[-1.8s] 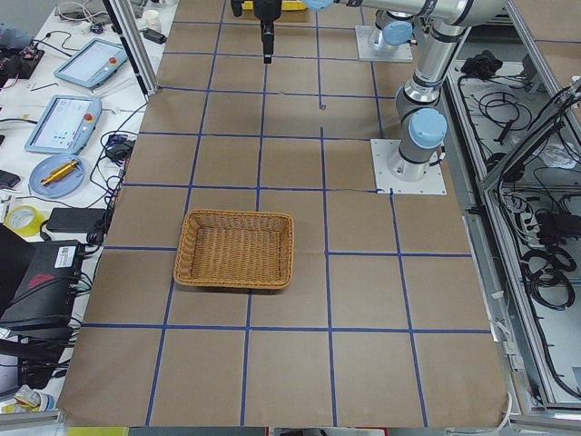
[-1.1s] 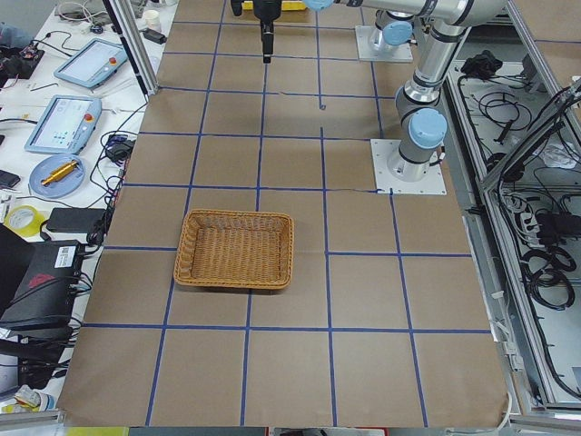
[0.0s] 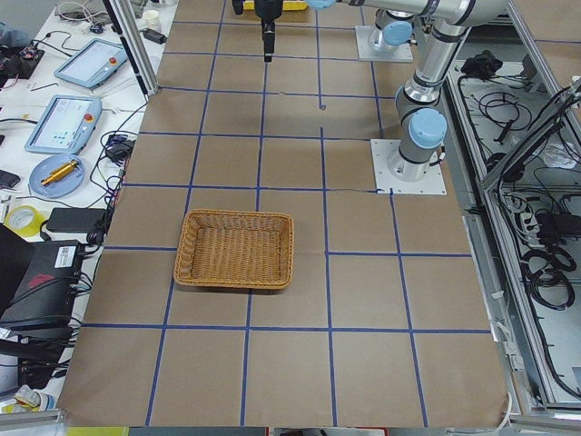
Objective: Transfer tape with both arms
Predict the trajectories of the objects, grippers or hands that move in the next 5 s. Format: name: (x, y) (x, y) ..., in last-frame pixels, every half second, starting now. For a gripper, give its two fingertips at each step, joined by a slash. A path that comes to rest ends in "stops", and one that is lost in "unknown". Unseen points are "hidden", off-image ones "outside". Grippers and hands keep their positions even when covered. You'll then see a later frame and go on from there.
robot's right gripper: outside outside outside outside outside outside outside outside outside outside (245, 10)/(245, 7)

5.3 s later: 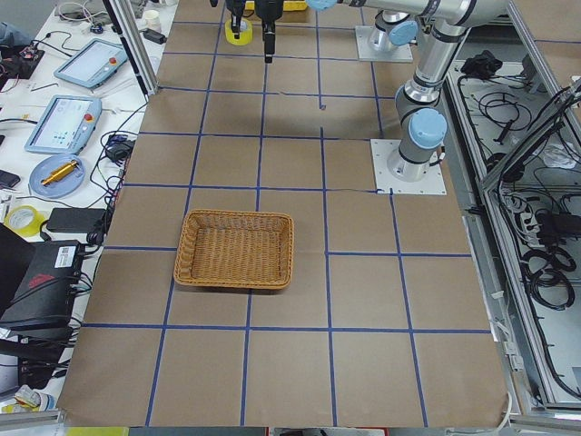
yellow tape roll: (239, 32) (236, 58) (234, 78) (234, 87) (234, 87) (234, 87) (234, 87) (234, 87) (232, 92) (228, 103) (225, 113)
robot's left gripper: (268, 63)/(267, 45) (269, 64)/(267, 45) (269, 65)/(267, 47) (267, 68)/(265, 49) (261, 79)/(259, 60) (251, 81)/(250, 62) (238, 89)/(237, 71) (236, 100)/(236, 83) (237, 102)/(237, 89) (233, 97)/(233, 93) (223, 109)/(224, 105)
robot's right gripper: (238, 39)/(239, 36) (231, 72)/(233, 69) (230, 86)/(231, 83) (230, 94)/(232, 91) (228, 90)/(233, 83) (233, 46)/(238, 33) outside outside stops

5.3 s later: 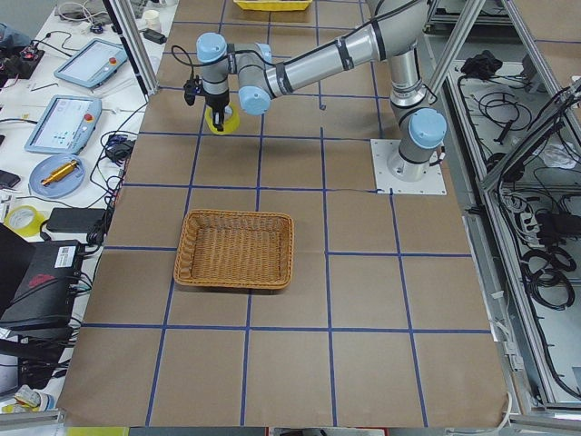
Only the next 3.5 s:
yellow tape roll: (222, 119) (229, 165) (235, 211) (236, 231) (235, 242) stops
robot's left gripper: (221, 129)/(222, 124) (222, 180)/(224, 175) (232, 231)/(234, 225) (227, 250)/(229, 244) (220, 245)/(228, 225) (211, 154)/(218, 134) (243, 80)/(245, 61) (271, 63)/(270, 44)

